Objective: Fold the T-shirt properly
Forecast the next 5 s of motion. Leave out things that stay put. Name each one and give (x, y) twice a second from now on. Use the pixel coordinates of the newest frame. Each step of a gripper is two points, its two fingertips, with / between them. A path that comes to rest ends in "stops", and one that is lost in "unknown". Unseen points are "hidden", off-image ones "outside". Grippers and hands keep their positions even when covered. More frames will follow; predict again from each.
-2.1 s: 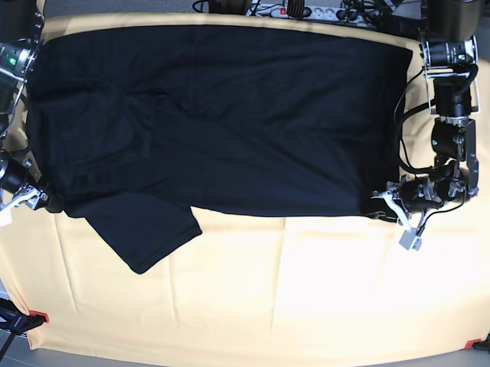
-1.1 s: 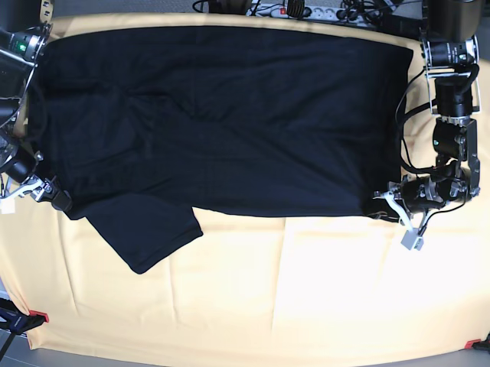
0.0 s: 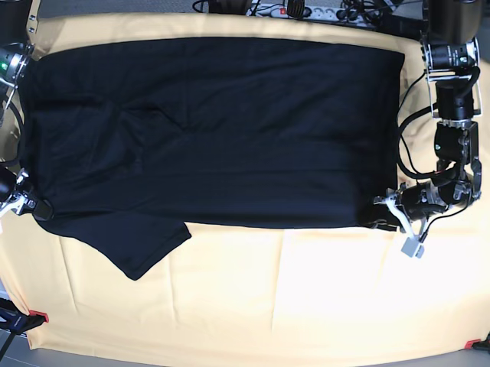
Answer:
black T-shirt: (208, 138) (210, 151) (210, 159) (210, 152) (211, 150) (209, 138) (205, 127) (203, 123) stops
robot's left gripper: (358, 225)/(357, 225) (370, 267)/(369, 267) (365, 248)/(364, 248) (375, 225)/(375, 225) (388, 226)/(387, 226) (388, 223)/(387, 223) (381, 173)/(380, 173) (383, 139)/(371, 127) (383, 133)/(370, 120) stops
robot's right gripper: (49, 223)/(48, 222) (47, 232)/(46, 231) (56, 210)/(55, 209) (51, 211)/(49, 211) (49, 212)/(47, 212) (47, 194)/(46, 194) (49, 170)/(47, 170) (54, 161)/(39, 166) (62, 207)/(46, 210) (108, 194)/(89, 195) (120, 190)/(102, 192)

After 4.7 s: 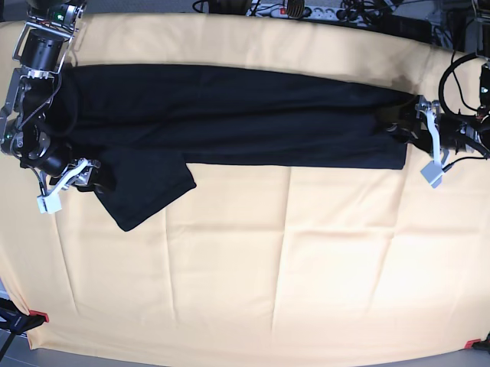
robot's left gripper: (383, 133)/(370, 120) (383, 133)/(370, 120) (383, 133)/(370, 120) (383, 134)/(370, 121) (383, 134)/(370, 121) (383, 134)/(370, 121) (383, 134)/(370, 121) (383, 134)/(370, 121) (383, 134)/(370, 120) (383, 134)/(370, 120) (385, 145)/(372, 130)
robot's right gripper: (116, 190)/(98, 192) (115, 189)/(95, 192) (133, 189)/(116, 190) (125, 201)/(124, 201) (141, 151)/(139, 152) (135, 99)/(134, 100) (123, 86)/(122, 87) (101, 87)/(86, 105) (83, 133)/(67, 147) (90, 132)/(89, 133) (69, 133)/(68, 133)

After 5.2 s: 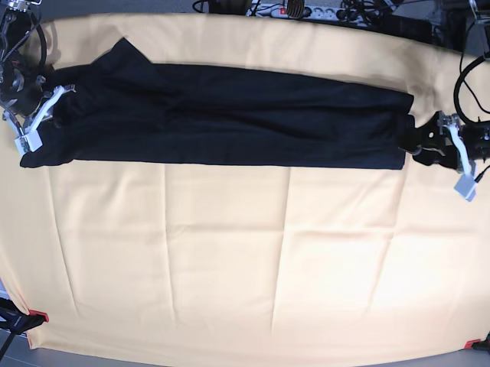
black T-shirt: (208, 115) (208, 115) (208, 115) (211, 115) (253, 127) (268, 128) (250, 128) (224, 127) (219, 125) stops
robot's left gripper: (403, 158)/(390, 146) (408, 141)/(392, 140) (379, 139)/(364, 135) (371, 138)/(370, 138) (422, 155)/(421, 155) (427, 171)/(426, 170) (370, 174)/(369, 173) (302, 158)/(301, 157) (280, 161)/(270, 146) (323, 170)/(322, 170) (272, 118)/(272, 118)
robot's right gripper: (70, 129)/(69, 129) (72, 126)/(71, 127) (72, 126)/(71, 126) (72, 126)/(71, 127) (60, 173)/(52, 176) (29, 166)/(21, 167) (39, 163)/(31, 164) (40, 162)/(32, 163) (40, 163)/(32, 163) (43, 166)/(36, 167) (52, 164)/(46, 165)

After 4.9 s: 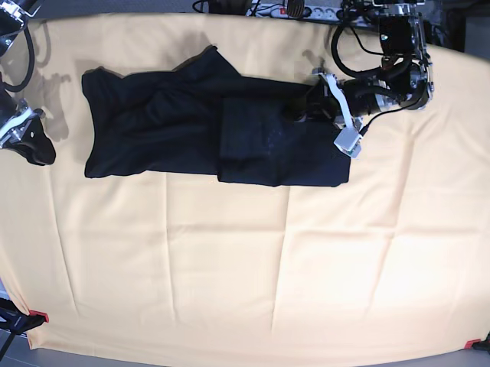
black T-shirt: (217, 124) (216, 123) (217, 124) (217, 124) (217, 124) (217, 125) (217, 125) (218, 125) (219, 125) (220, 128) (180, 135)
robot's left gripper: (282, 121)/(282, 121) (264, 101)/(264, 101) (327, 148)/(327, 148) (294, 131)/(294, 131) (304, 127)/(304, 127) (306, 125)/(306, 125) (305, 124)/(305, 123) (305, 124)/(304, 123) (305, 123)/(304, 123) (325, 154)/(325, 154) (394, 187)/(394, 187)
robot's right gripper: (52, 165)/(45, 166) (52, 164)/(46, 165) (52, 163)/(46, 165) (55, 163)/(48, 164) (59, 148)/(42, 148) (114, 130)/(97, 130) (110, 131)/(92, 128) (138, 132)/(122, 132) (132, 136)/(120, 136) (127, 146)/(125, 146) (73, 152)/(70, 152)

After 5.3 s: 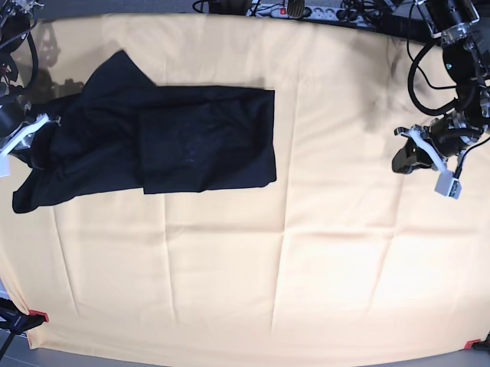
black T-shirt: (150, 140) (174, 142) (197, 145) (215, 146) (209, 145) (209, 145) (207, 143) (206, 141) (207, 143) (207, 141) (208, 136)
robot's left gripper: (390, 175)/(390, 175) (382, 159)/(382, 159) (381, 158)/(381, 158) (381, 158)/(381, 158) (381, 158)/(381, 158) (373, 158)/(372, 158) (354, 153)/(354, 152) (261, 88)/(261, 88) (232, 74)/(231, 73) (242, 90)/(241, 90) (248, 147)/(248, 147)
robot's right gripper: (48, 166)/(44, 167) (136, 170)/(132, 172) (222, 157)/(218, 160) (261, 152)/(256, 157) (278, 157)/(246, 200) (226, 133)/(225, 134) (269, 144)/(268, 145) (210, 191)/(210, 192) (171, 211)/(170, 212) (178, 194)/(178, 195) (169, 166)/(168, 167)

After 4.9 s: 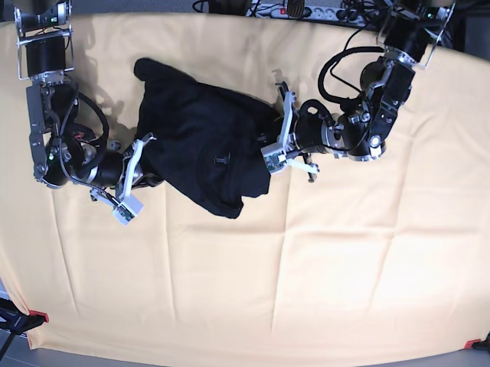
black T-shirt: (206, 139) (217, 122) (217, 115) (217, 115) (214, 116) (214, 119) (217, 122) stops
robot's left gripper: (248, 137)/(248, 136) (242, 199)/(242, 199) (226, 219)/(225, 219) (285, 160)/(285, 159) (255, 151)/(255, 150) (263, 185)/(262, 184) (269, 175)/(269, 175) (296, 103)/(296, 103) (325, 7)/(324, 6) outside outside
robot's right gripper: (171, 176)/(170, 177) (184, 111)/(183, 112) (156, 126)/(155, 126) (135, 104)/(134, 105) (158, 99)/(157, 100) (188, 81)/(187, 82) (173, 132)/(172, 133) (135, 87)/(134, 88) (101, 14)/(100, 14) outside outside

